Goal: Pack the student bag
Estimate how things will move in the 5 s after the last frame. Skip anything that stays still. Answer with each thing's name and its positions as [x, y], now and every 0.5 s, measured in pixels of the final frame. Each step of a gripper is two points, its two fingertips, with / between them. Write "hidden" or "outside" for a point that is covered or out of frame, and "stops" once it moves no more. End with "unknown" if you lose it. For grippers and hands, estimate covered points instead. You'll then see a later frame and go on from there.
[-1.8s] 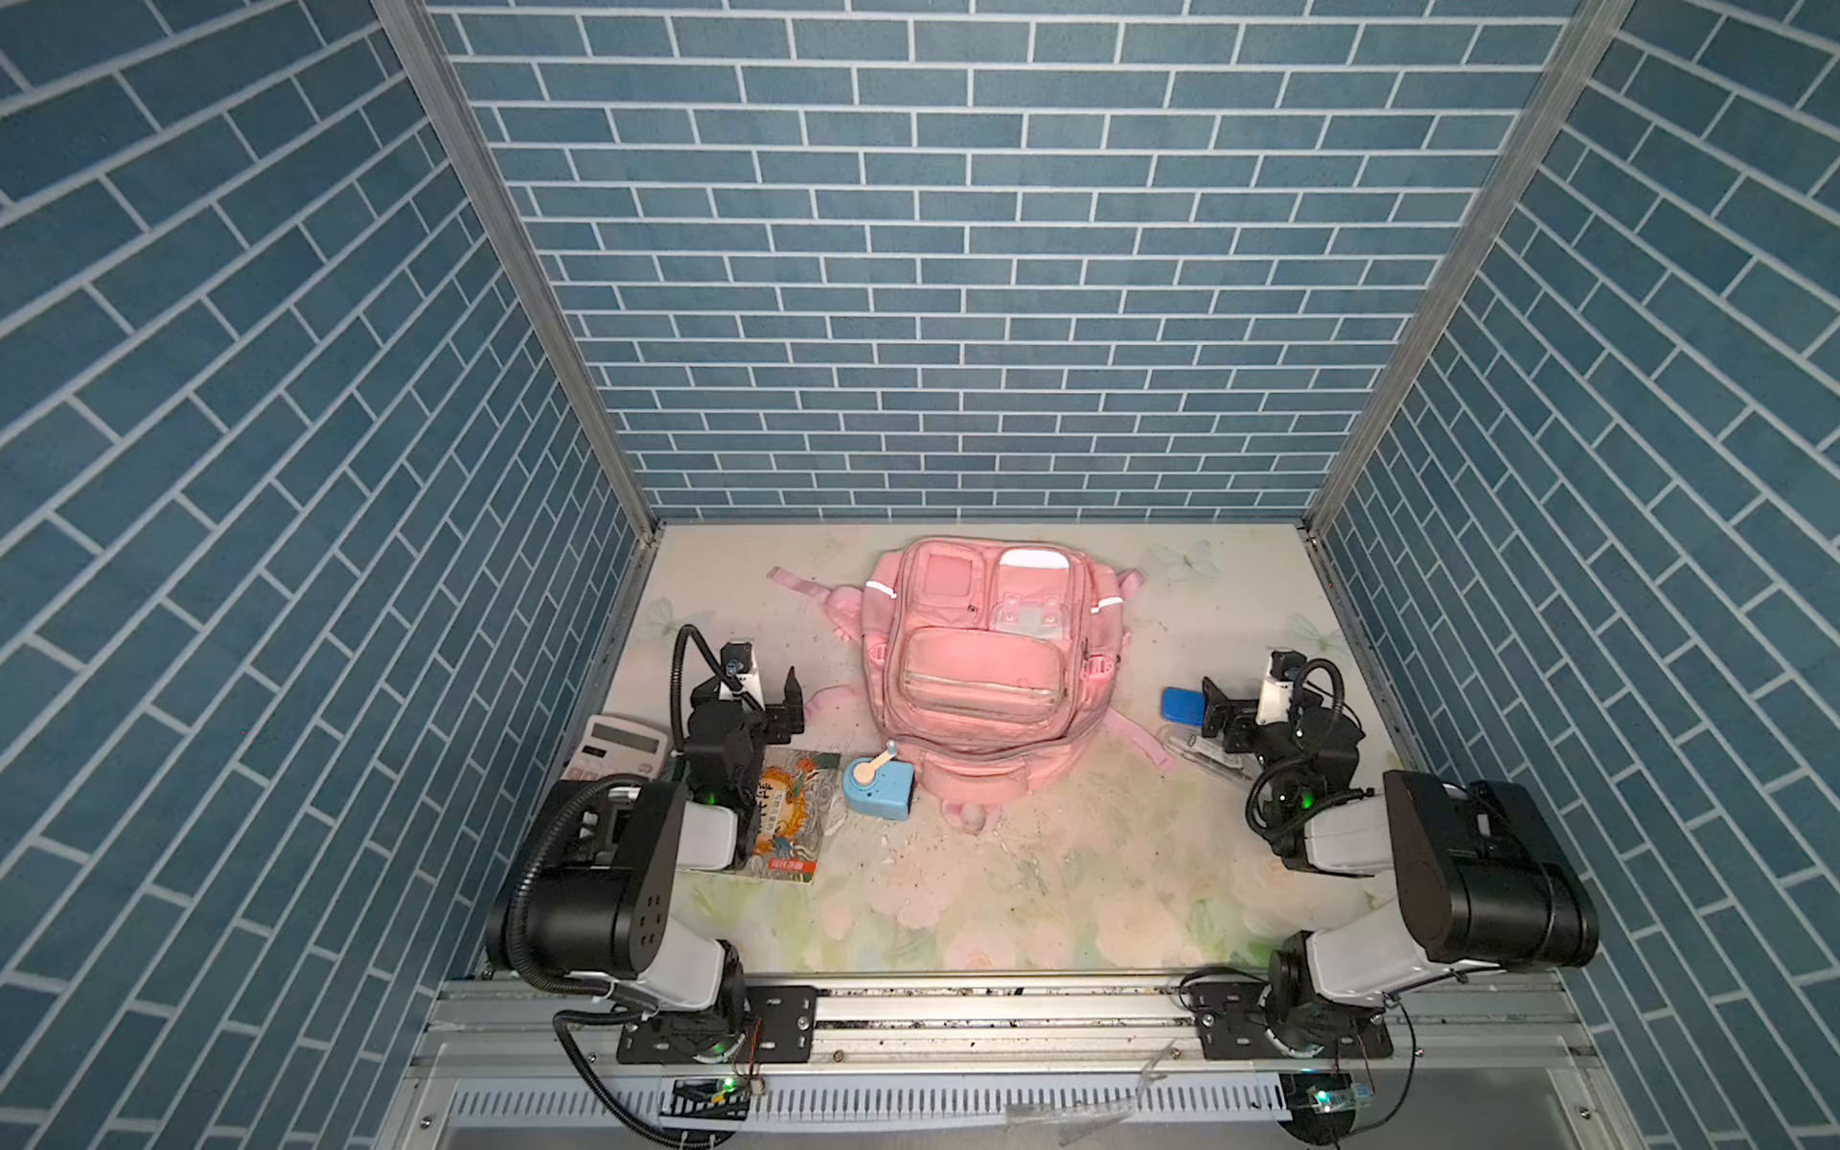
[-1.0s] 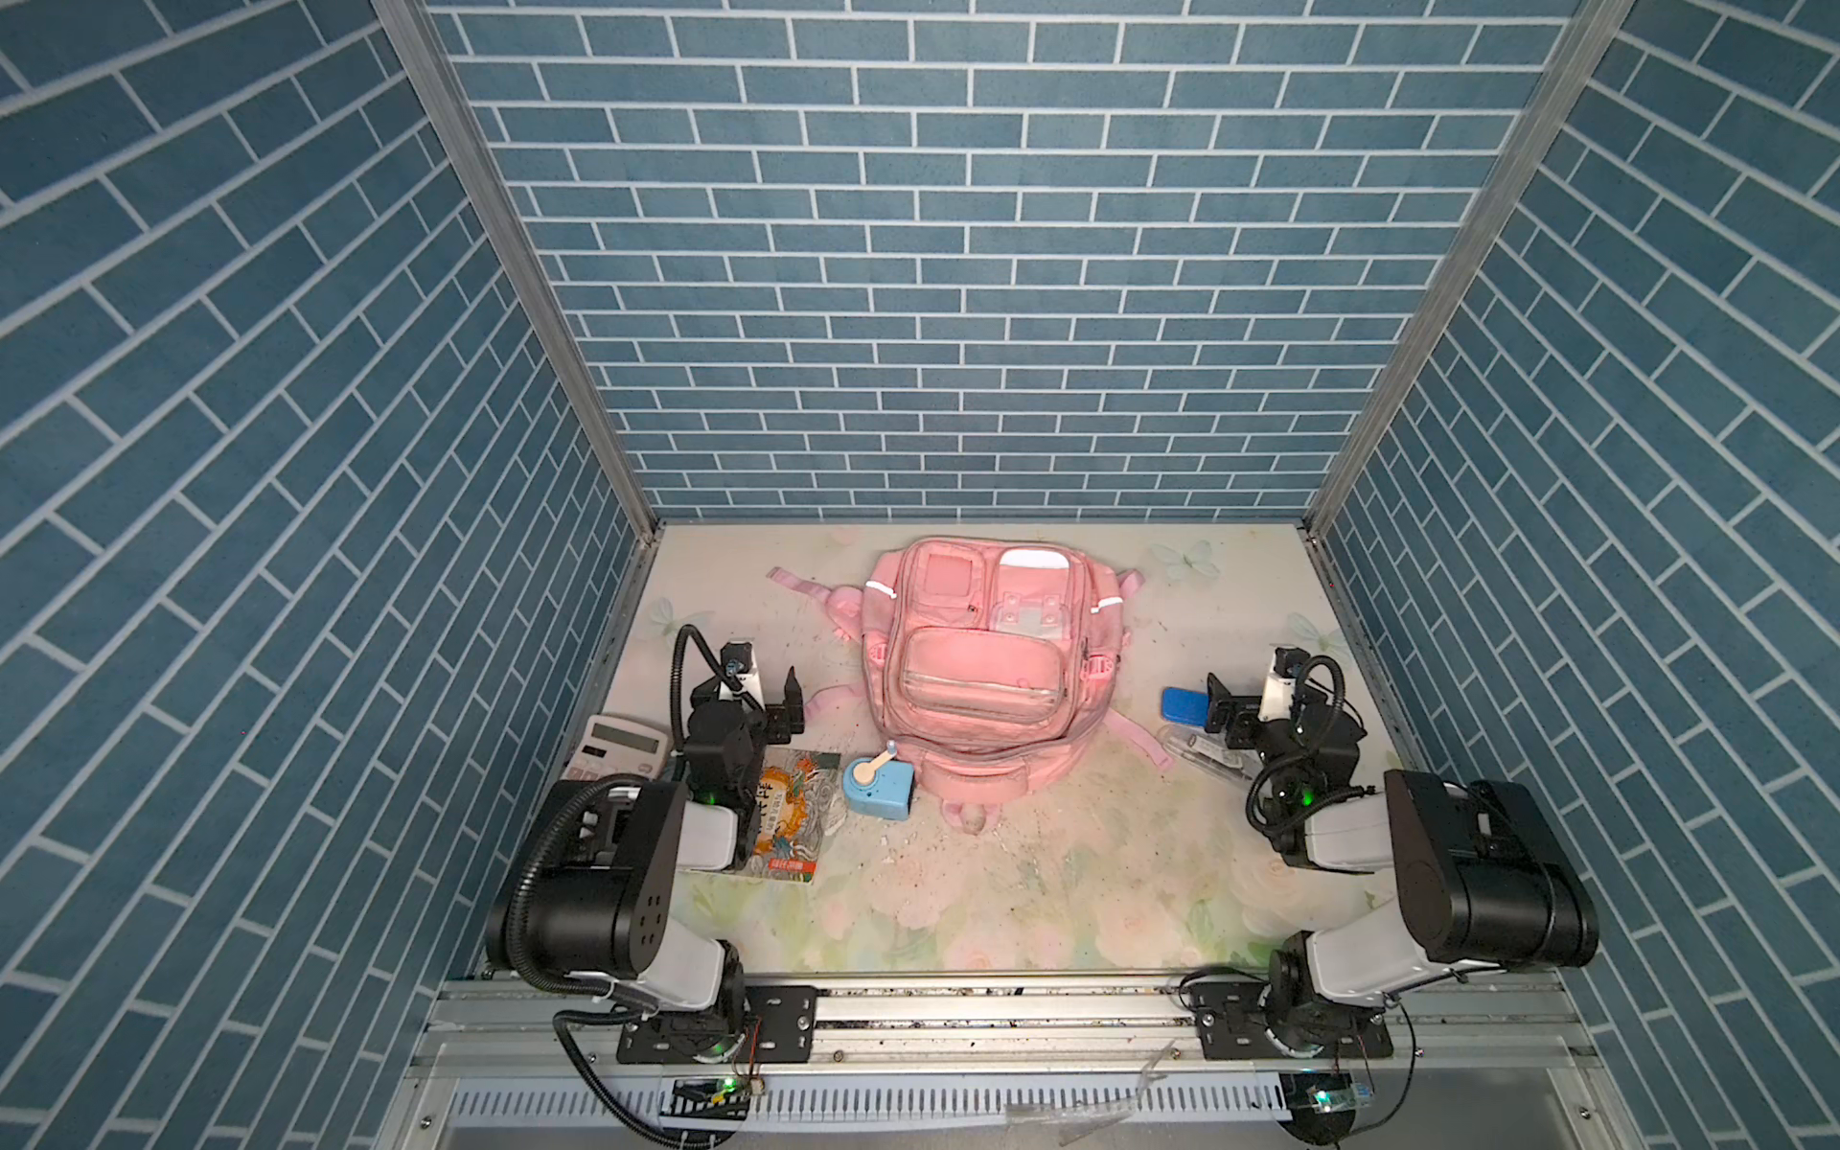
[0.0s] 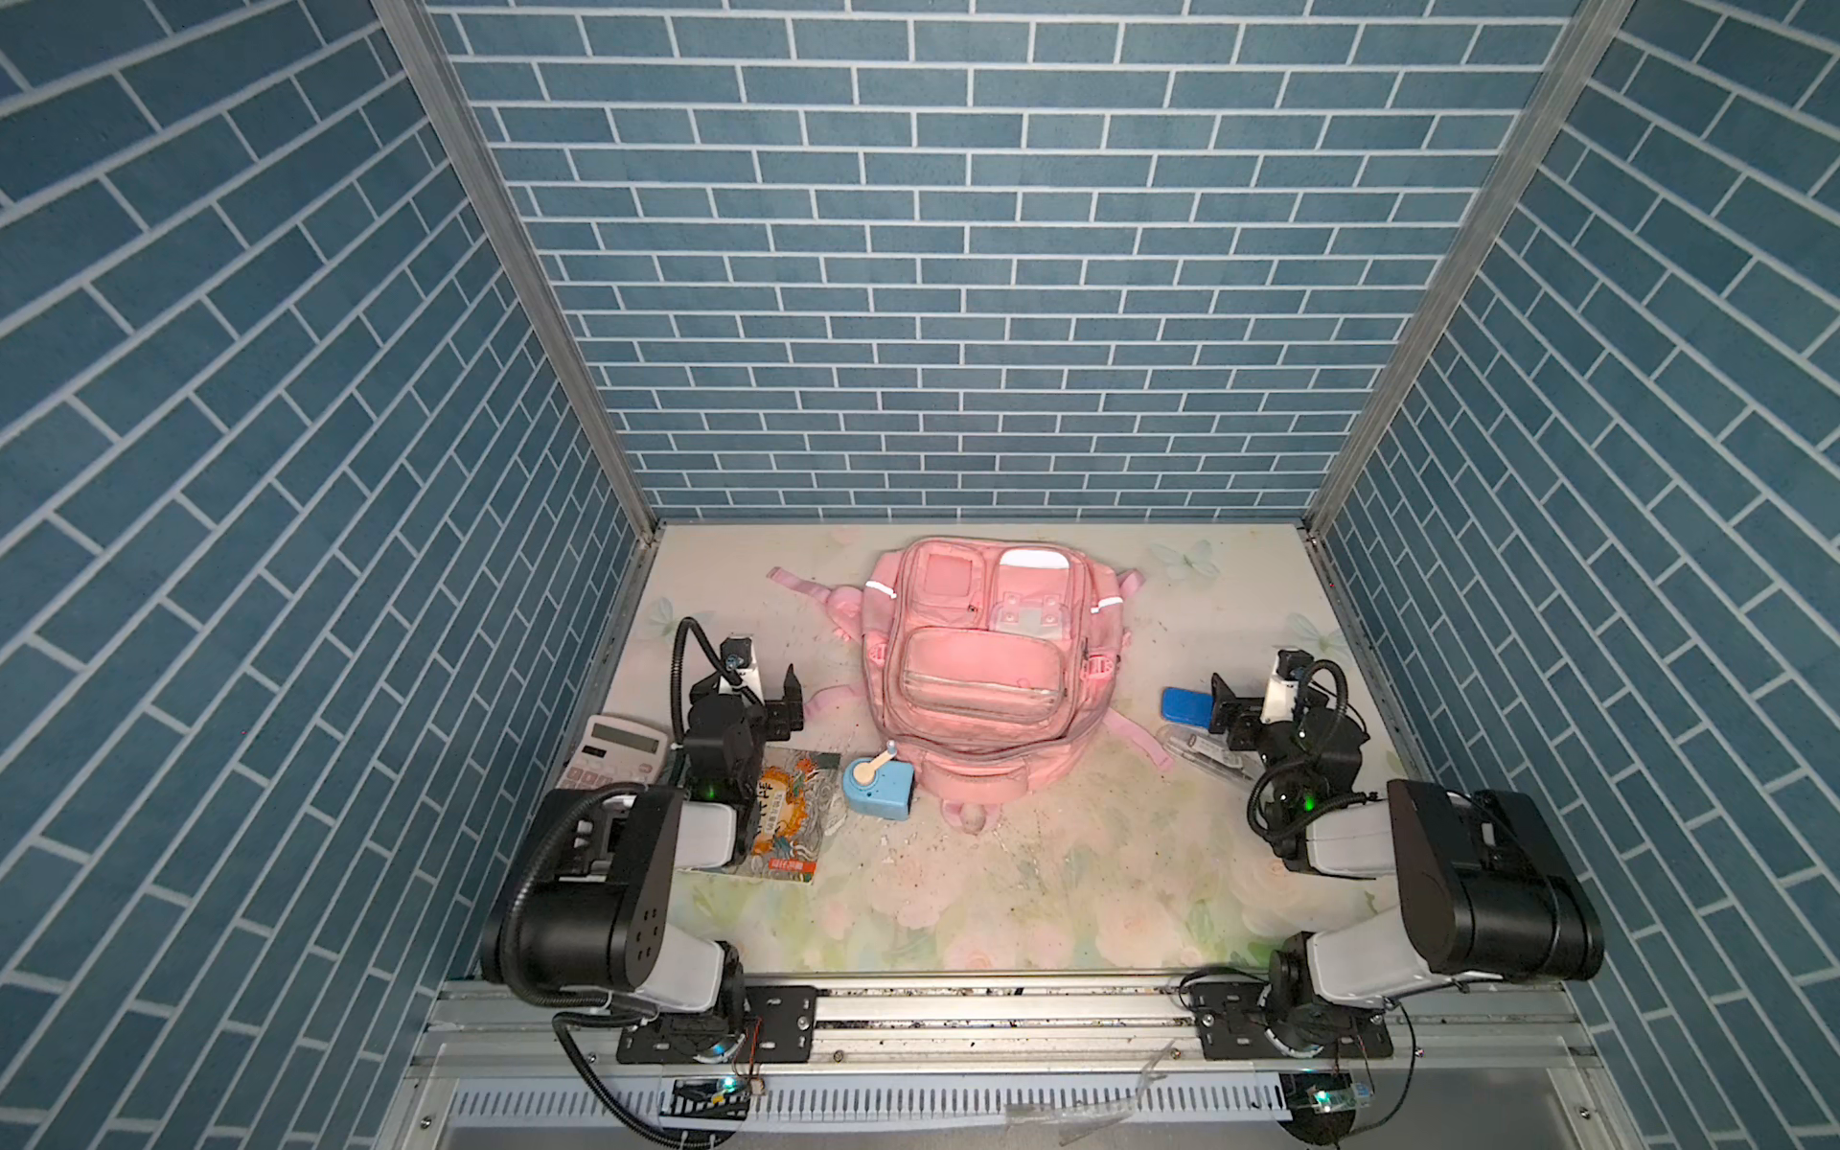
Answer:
robot's left gripper: [729, 670]/[792, 670] [837, 587]/[901, 596] [934, 628]/[997, 637] [957, 613]/[1020, 621] [1022, 660]/[1076, 680] [1019, 688]/[1065, 715] [1014, 703]/[1048, 726] [1034, 708]/[1036, 710] [1022, 648]/[1025, 650] [998, 621]/[1001, 623] [1004, 622]/[1006, 624]
robot's right gripper: [1217, 677]/[1282, 678] [1186, 617]/[1237, 623] [1110, 694]/[1150, 712] [1066, 708]/[1095, 719] [1150, 669]/[1186, 683] [1154, 686]/[1190, 700] [1151, 692]/[1186, 704] [1156, 685]/[1187, 690] [1146, 673]/[1175, 669] [1116, 667]/[1143, 655] [1104, 659]/[1126, 645]

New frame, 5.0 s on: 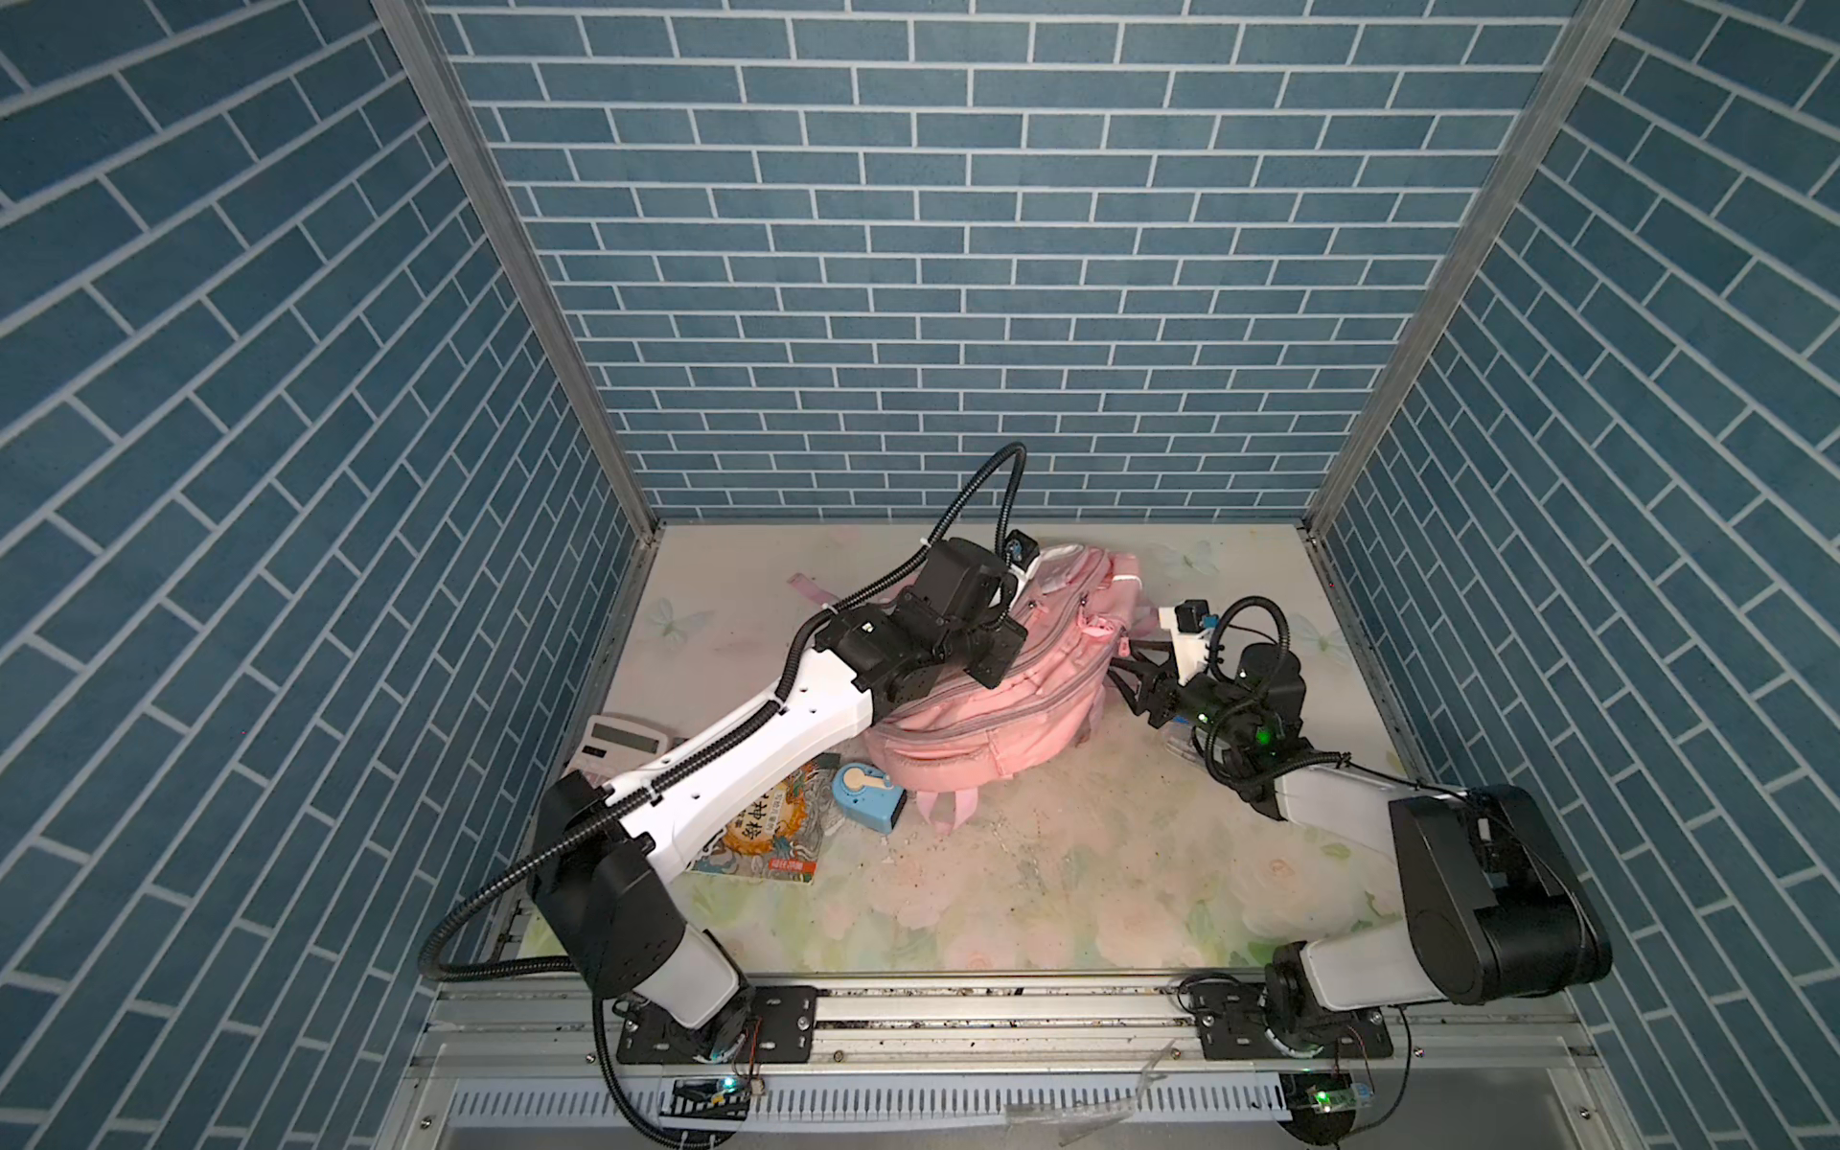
robot's left gripper: [1004, 622]/[1006, 624] [1004, 619]/[1006, 621] [998, 614]/[1000, 615] [1004, 614]/[1007, 615] [1023, 607]/[1026, 607] [1034, 600]/[1036, 599] [1034, 598]/[1058, 598] [978, 633]/[1019, 665] [968, 680]/[1001, 716] [997, 693]/[999, 694] [1003, 663]/[1006, 663]
robot's right gripper: [1104, 659]/[1126, 645] [1107, 653]/[1117, 646] [1100, 668]/[1102, 666] [1091, 680]/[1093, 678] [1112, 660]/[1114, 658] [1079, 708]/[1080, 706] [1071, 723]/[1073, 722] [1093, 721]/[1095, 719] [1096, 727]/[1098, 725] [1112, 708]/[1114, 706] [1075, 736]/[1077, 734]

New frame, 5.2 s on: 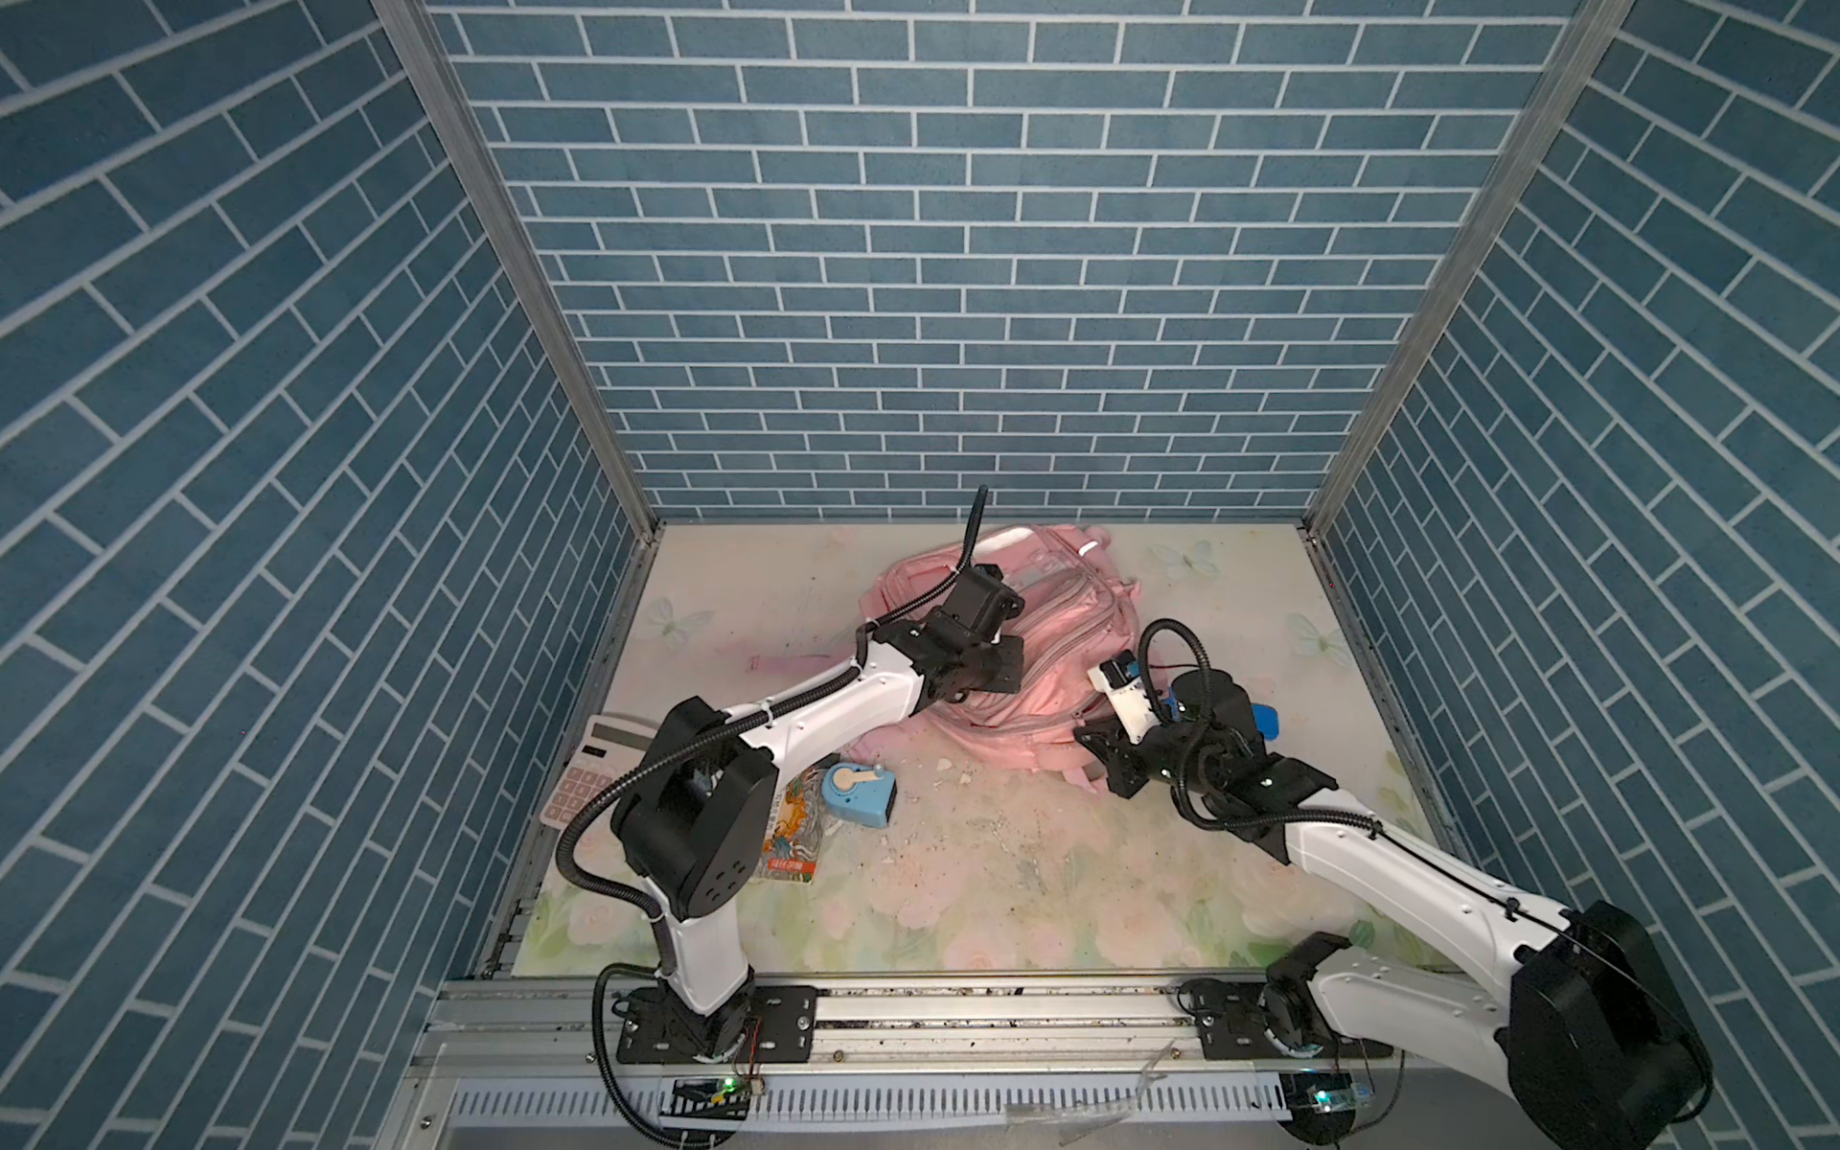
pink backpack: [1006, 644] [1015, 638] [1024, 632] [1030, 629] [1036, 625] [1041, 621] [1055, 608] [1066, 604] [1080, 604] stops
robot's left gripper: [1004, 662]/[1008, 662] [1033, 651]/[1036, 651] [1044, 638]/[1046, 637] [1042, 606]/[1045, 605] [1041, 600]/[1043, 599] [1052, 603]/[1054, 603] [1057, 583]/[1059, 581] [1060, 567]/[1063, 566] [1072, 553]/[1075, 552] stops
robot's right gripper: [1076, 734]/[1078, 732] [1126, 684]/[1129, 682] [1112, 688]/[1114, 686] [1088, 695]/[1090, 693] [1090, 689]/[1092, 688] [1084, 704]/[1087, 704] [1065, 691]/[1068, 691] [1102, 671]/[1105, 670] [1063, 700]/[1066, 698] [1037, 702]/[1040, 701] [1015, 705]/[1017, 703]

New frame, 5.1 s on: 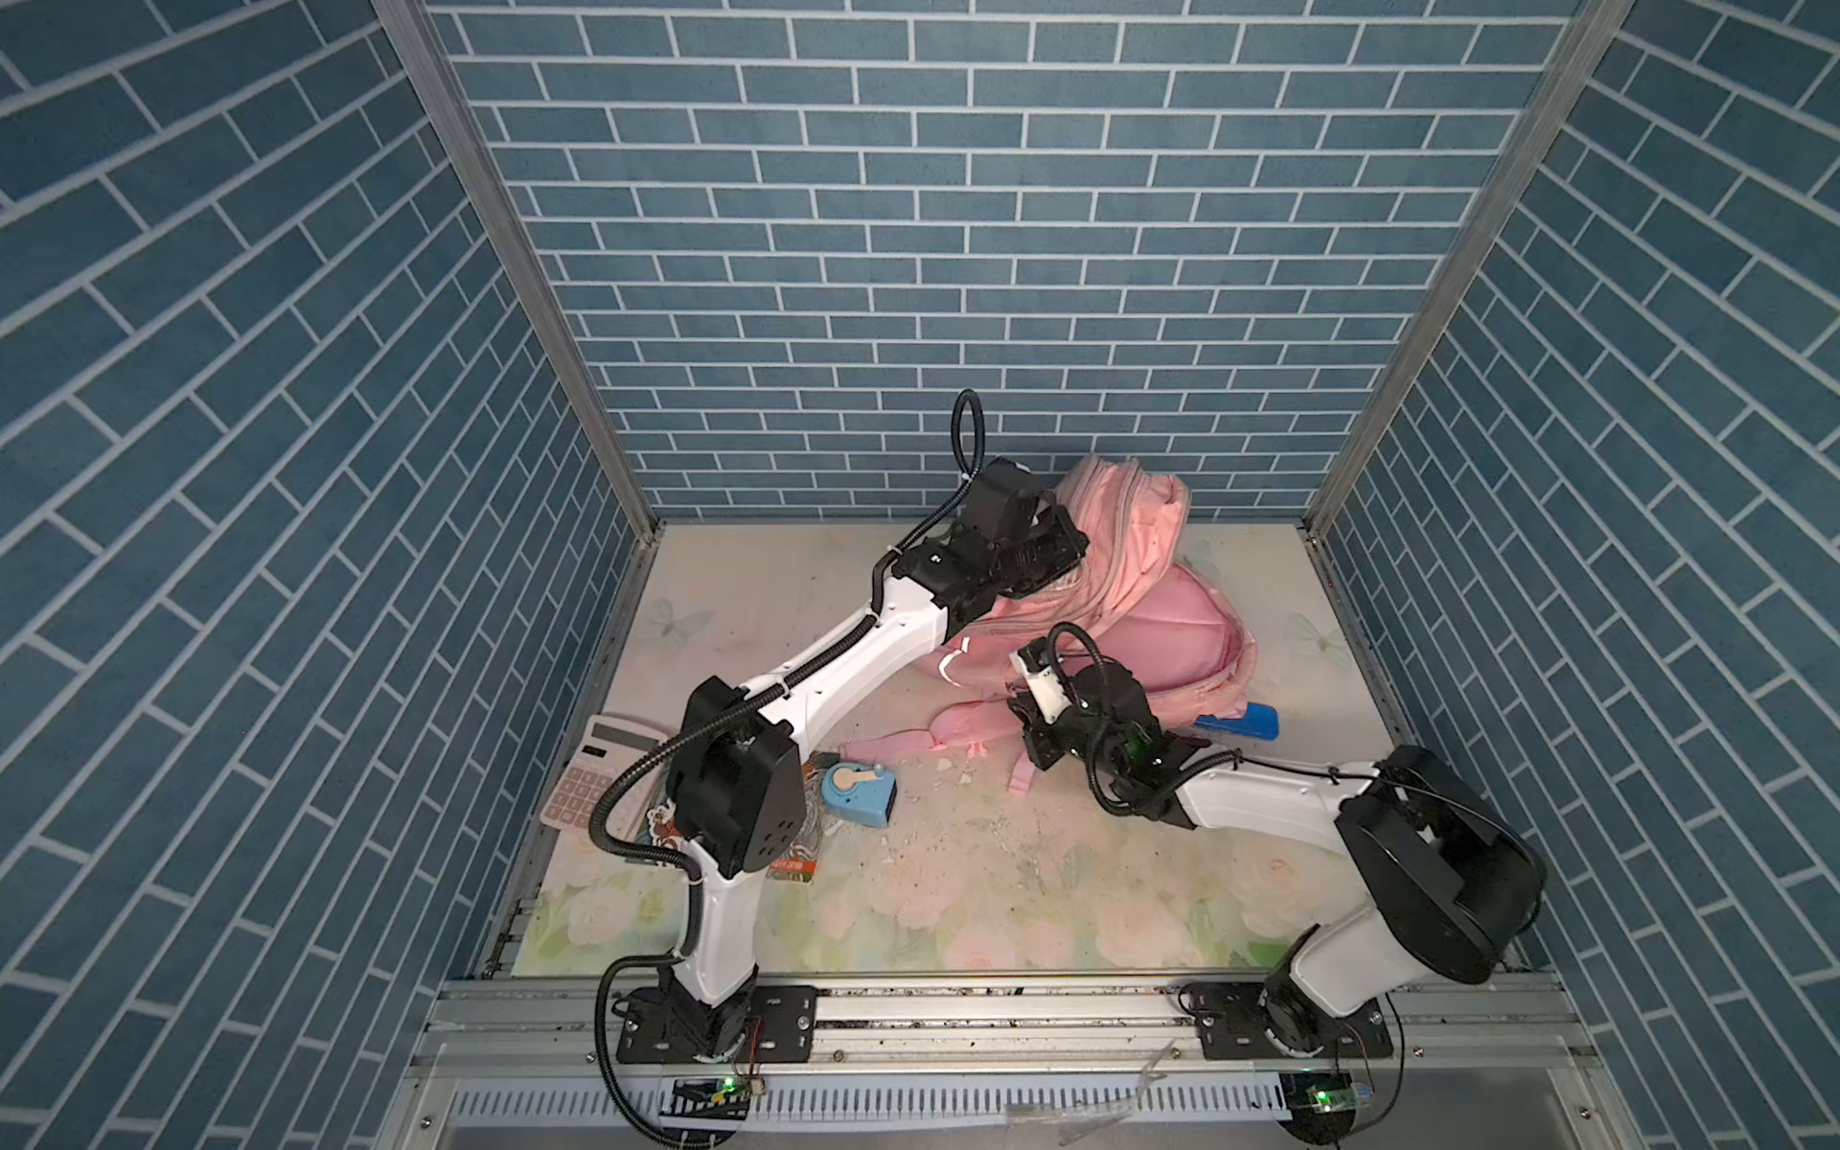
pink backpack: [1095, 604] [1080, 607] [1028, 609] [1010, 621] [1002, 622] stops
colourful illustrated book: [736, 811] [736, 811] [736, 811] [736, 811] [736, 811] [736, 811] [736, 811] [737, 809] [743, 796] [747, 777] [747, 764]
robot's left gripper: [1084, 540]/[1087, 538] [1071, 547]/[1074, 545] [1021, 549]/[1024, 548] [1008, 577]/[1010, 576] [994, 603]/[1001, 602] [860, 585]/[908, 563] [721, 752]/[753, 701] [731, 870]/[753, 808] [747, 865]/[761, 801] [752, 846]/[772, 791] [764, 831]/[786, 783]
robot's right gripper: [1009, 703]/[1011, 701] [987, 693]/[993, 688] [1011, 673]/[1038, 651] [1103, 654]/[1136, 646] [1106, 662]/[1139, 655] [1041, 652]/[1066, 643] [908, 652]/[929, 643] [835, 702]/[855, 692] [827, 719]/[848, 710] stops

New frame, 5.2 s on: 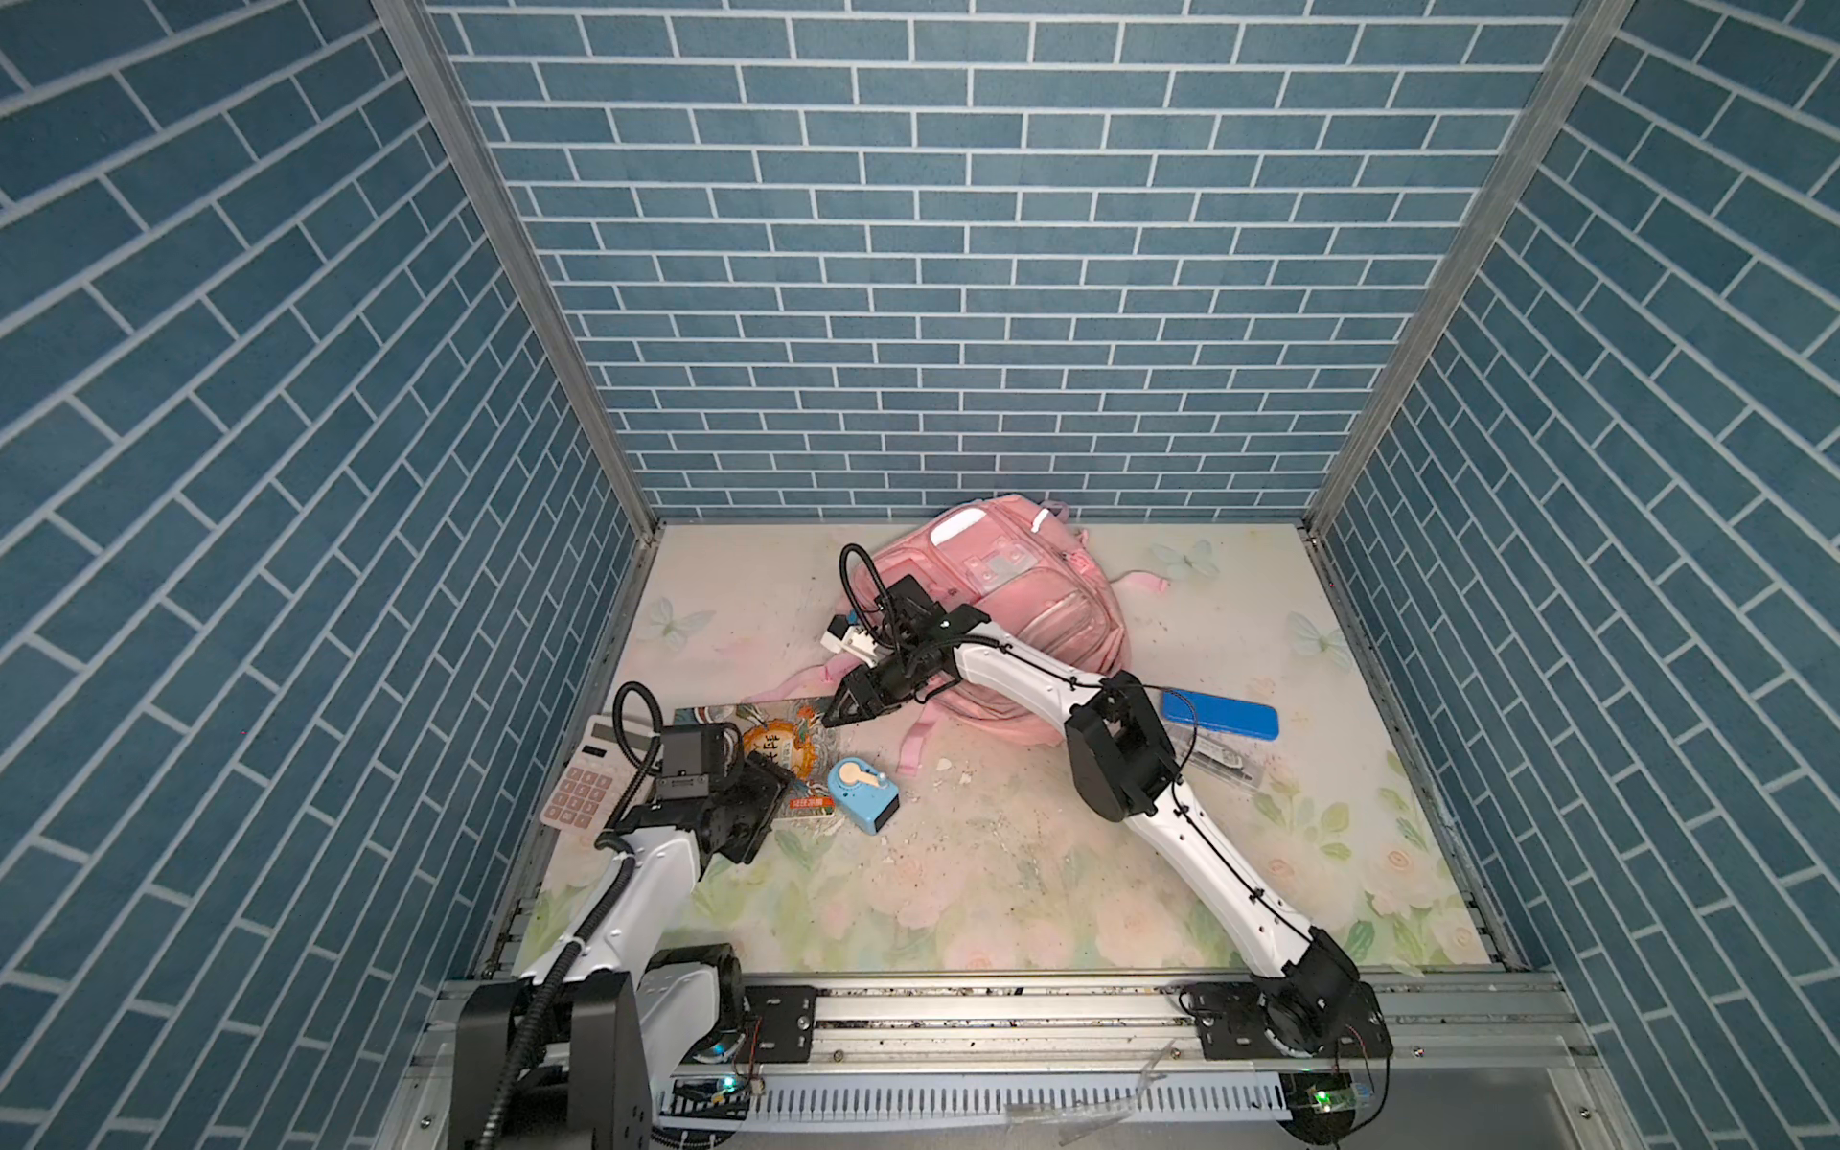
colourful illustrated book: [747, 759] [747, 755] [759, 750] [778, 712] [787, 682] [797, 673] [803, 677] [806, 680] [806, 683] [820, 690] [849, 674]
robot's left gripper: [768, 825]/[793, 778] [767, 827]/[794, 781] [747, 802]/[780, 755] [712, 749]/[756, 707] [696, 703]/[748, 676] [735, 624]/[786, 654] [770, 604]/[797, 648] [770, 595]/[794, 638] [781, 612]/[800, 651] [801, 650]/[802, 652] [817, 654]/[817, 657]
robot's right gripper: [824, 724]/[838, 719] [826, 727]/[831, 725] [841, 724]/[841, 724] [855, 683]/[855, 682] [863, 661]/[864, 660] [868, 653]/[869, 652] [873, 653]/[873, 652] [879, 662]/[879, 661] [879, 662]/[880, 660] [882, 656]/[883, 655] [911, 675]/[922, 650]

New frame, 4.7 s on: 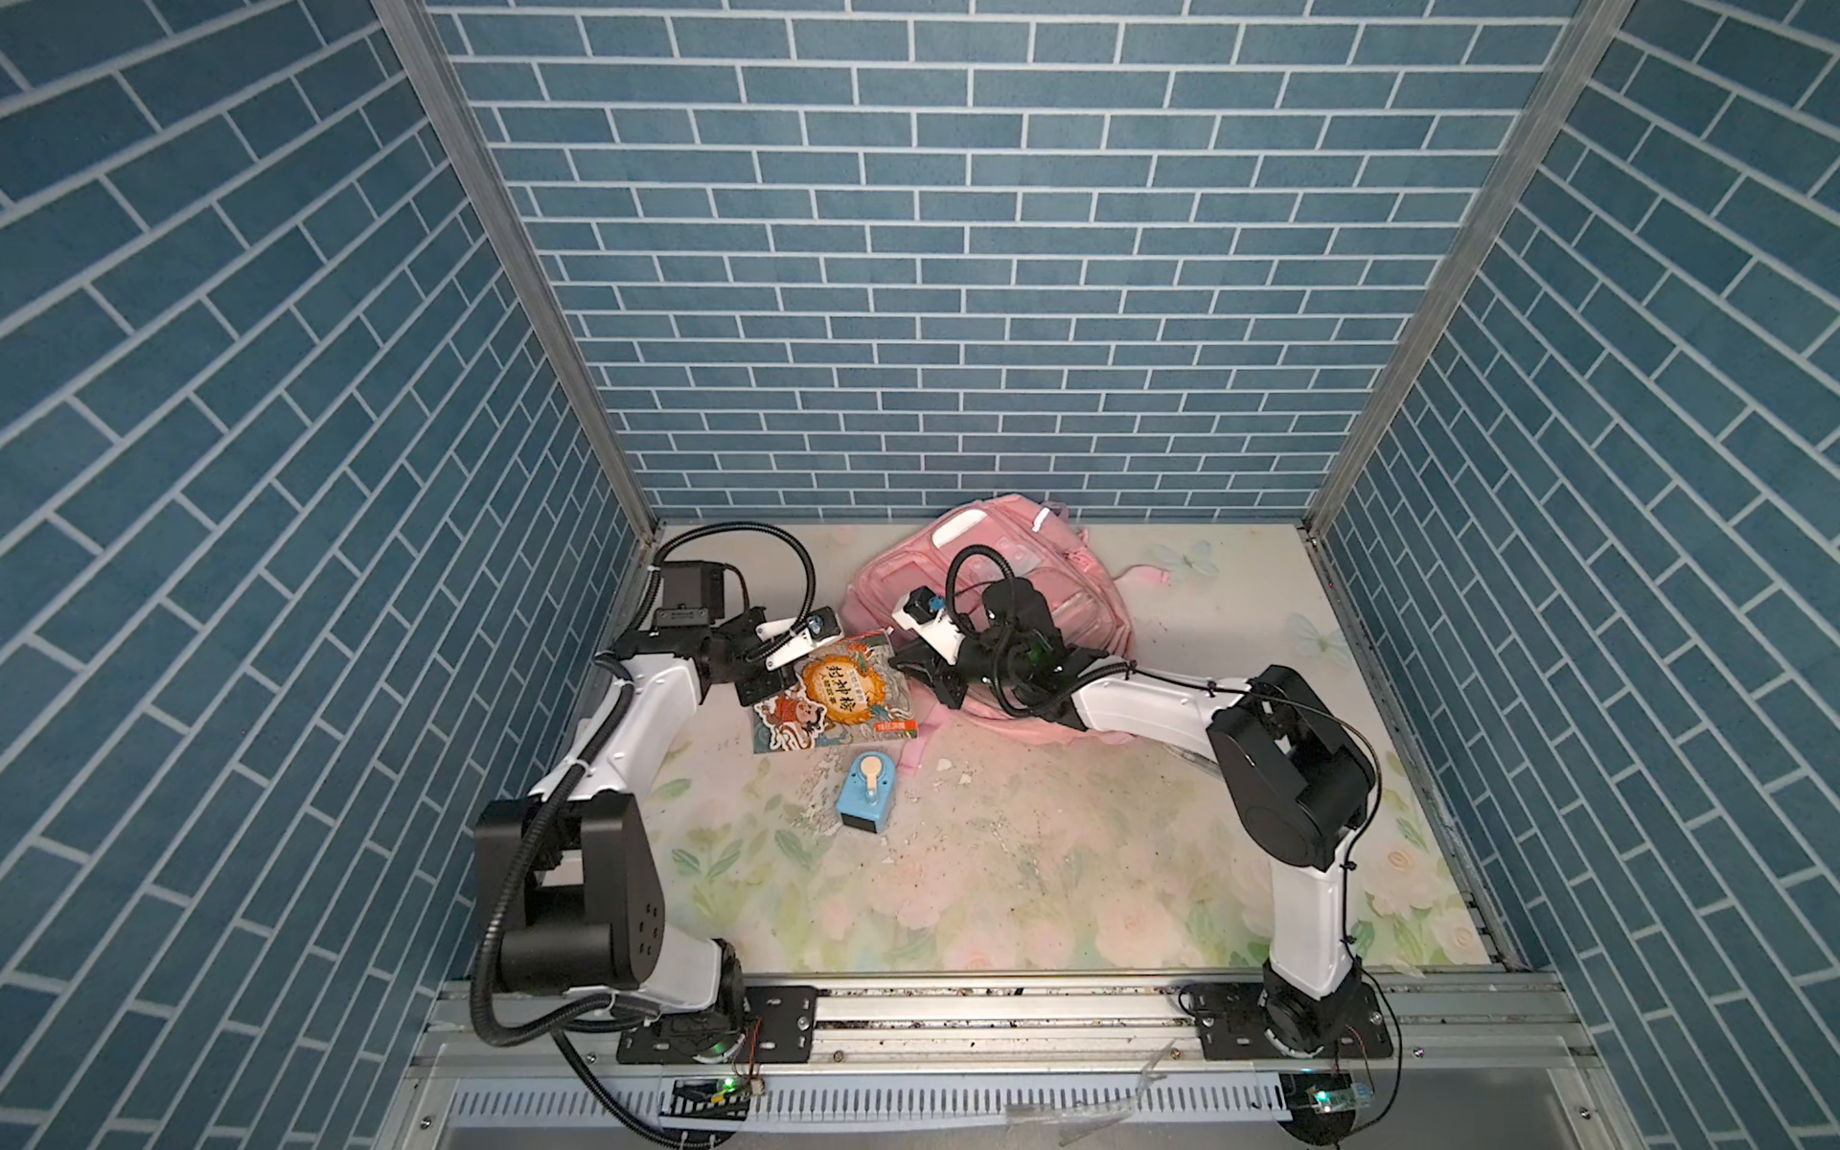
pink backpack: [995, 621] [995, 621] [995, 621] [995, 621] [995, 621] [995, 621] [992, 621] [989, 621] [979, 623] [929, 641] [937, 647]
colourful illustrated book: [828, 693] [860, 664] [891, 678] [946, 692] [1078, 607] [1167, 593] [1171, 605] [1169, 618] [1162, 629] [1124, 627] [1167, 607]
robot's left gripper: [806, 654]/[807, 657] [826, 656]/[827, 659] [865, 666]/[865, 669] [895, 623]/[912, 686] [922, 564]/[973, 616] [985, 583]/[1041, 619] [1020, 636]/[1070, 671] [994, 656]/[1037, 682] [1014, 673]/[1015, 673] [985, 686]/[988, 687] [989, 663]/[992, 663]
robot's right gripper: [887, 663]/[891, 656] [930, 677]/[942, 648] [952, 671]/[961, 640] [985, 687]/[986, 685] [1119, 623]/[1121, 622] [1199, 606]/[1201, 606] [1221, 620]/[1224, 620] [1216, 637]/[1219, 638] [1193, 646]/[1195, 647] [1160, 636]/[1162, 636] [1201, 618]/[1202, 619]

